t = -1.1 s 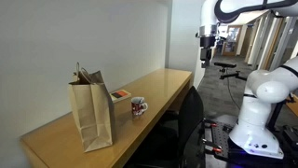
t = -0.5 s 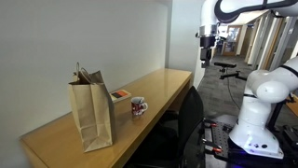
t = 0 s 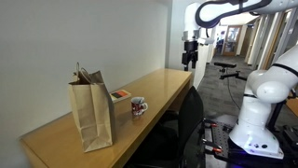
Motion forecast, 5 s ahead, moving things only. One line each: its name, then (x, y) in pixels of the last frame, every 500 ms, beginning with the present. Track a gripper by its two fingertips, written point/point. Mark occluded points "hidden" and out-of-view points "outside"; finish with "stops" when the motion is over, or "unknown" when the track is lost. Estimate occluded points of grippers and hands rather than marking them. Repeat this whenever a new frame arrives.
black and white marker: (139, 103) (139, 103) (139, 103) (139, 103) (139, 103) (139, 103) (139, 103) (139, 103) (139, 102) (139, 97) (143, 92)
gripper: (193, 69)/(186, 71) (170, 73)/(163, 76) (154, 80)/(145, 83) (148, 89)/(139, 92) (145, 95)/(136, 98) (143, 98)/(136, 100) (142, 100)/(135, 102) (141, 103)/(136, 104) (139, 105)/(137, 105) (138, 102)/(136, 103) (142, 87)/(141, 88)

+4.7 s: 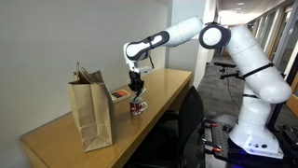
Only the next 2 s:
black and white marker: (140, 94) (145, 90) (150, 86) (152, 89) (153, 97)
gripper: (140, 96)/(138, 97) (145, 81)/(143, 82) (151, 84)/(150, 85) (152, 90)/(150, 91) (154, 88)/(149, 90)

